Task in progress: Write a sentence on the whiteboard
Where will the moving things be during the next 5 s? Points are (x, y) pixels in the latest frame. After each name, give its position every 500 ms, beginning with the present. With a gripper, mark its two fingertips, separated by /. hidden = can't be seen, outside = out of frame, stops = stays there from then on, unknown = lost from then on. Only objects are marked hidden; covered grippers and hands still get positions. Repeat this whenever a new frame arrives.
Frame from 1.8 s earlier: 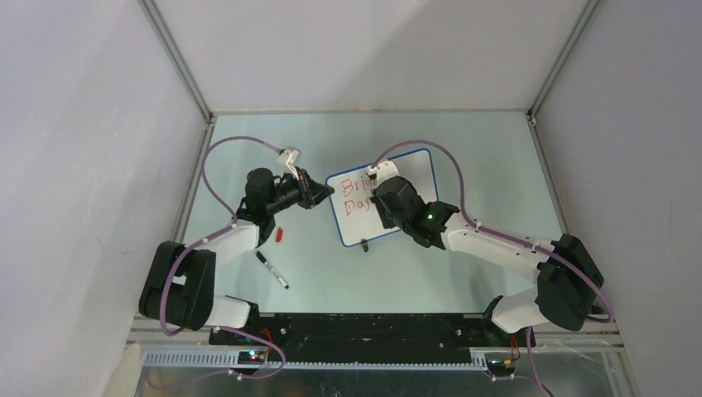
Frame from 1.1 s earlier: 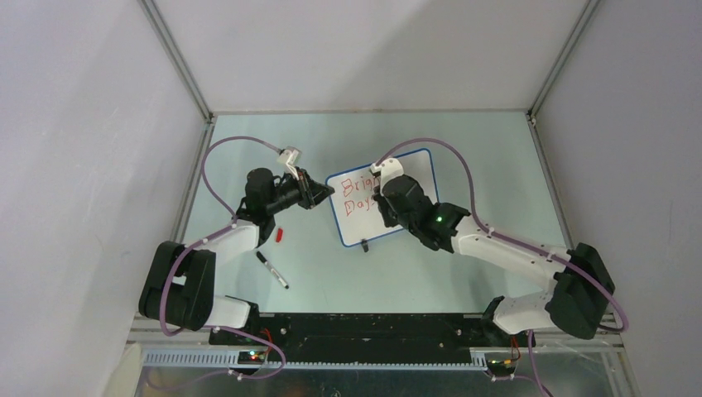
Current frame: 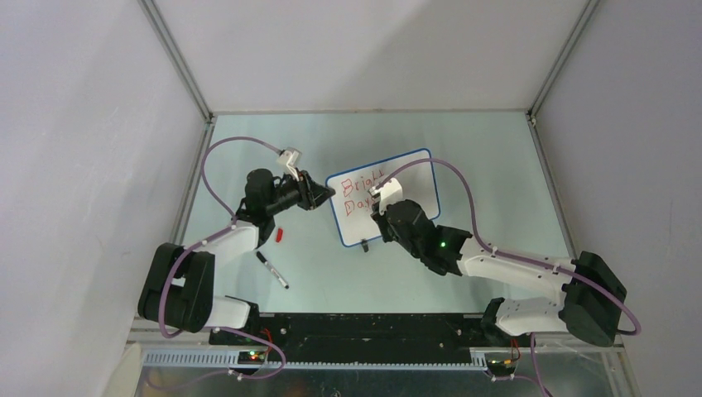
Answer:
red marker: (376, 216) (381, 216) (379, 216) (371, 226) (367, 228) (366, 230) (364, 231) (363, 231) (362, 232) stops
robot's left gripper: (329, 189)/(334, 191) (328, 199)/(333, 200) (332, 204)/(335, 206) stops
robot's right gripper: (376, 216)/(378, 215) (379, 214)/(380, 213) (378, 215)/(380, 214) (371, 223)/(372, 222) (369, 228)/(370, 227) (367, 230)/(369, 229) (366, 231)/(368, 229) (365, 232)/(366, 231) stops

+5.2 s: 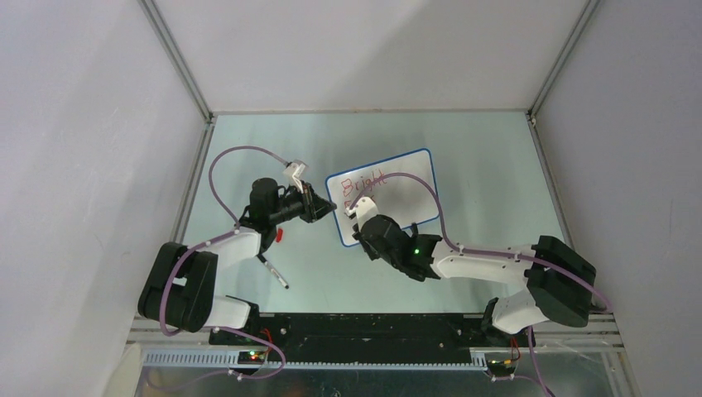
red marker: (359, 235) (357, 233) (356, 231) (356, 228) (356, 224) stops
robot's right gripper: (364, 237)/(365, 236) (362, 235)/(363, 234) (362, 234)/(364, 233) (362, 233)/(364, 232) (363, 228)/(365, 227) (362, 226)/(364, 225) (362, 222)/(363, 221) (363, 221)/(365, 220) (363, 223)/(365, 222) (362, 229)/(364, 228) (362, 231)/(364, 230)

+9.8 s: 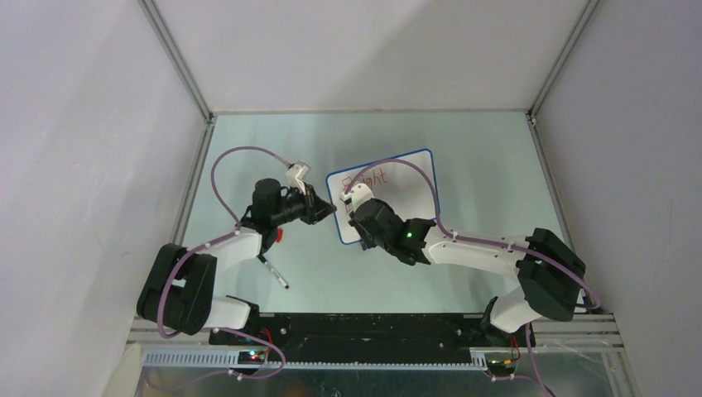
red marker: (354, 224) (352, 224) (353, 224) (354, 222) (355, 221) (359, 217) (369, 219) stops
robot's right gripper: (363, 228)/(364, 227) (361, 228)/(363, 227) (362, 227)/(364, 226) (364, 227)/(365, 225) (365, 226)/(367, 225) (365, 224)/(367, 222) (371, 221)/(372, 220) stops

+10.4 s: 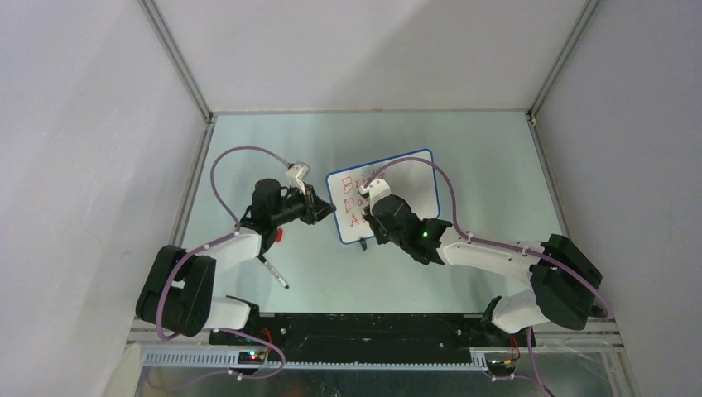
red marker: (369, 217) (371, 216) (372, 215) (372, 217) (373, 218) (378, 216) (382, 215) stops

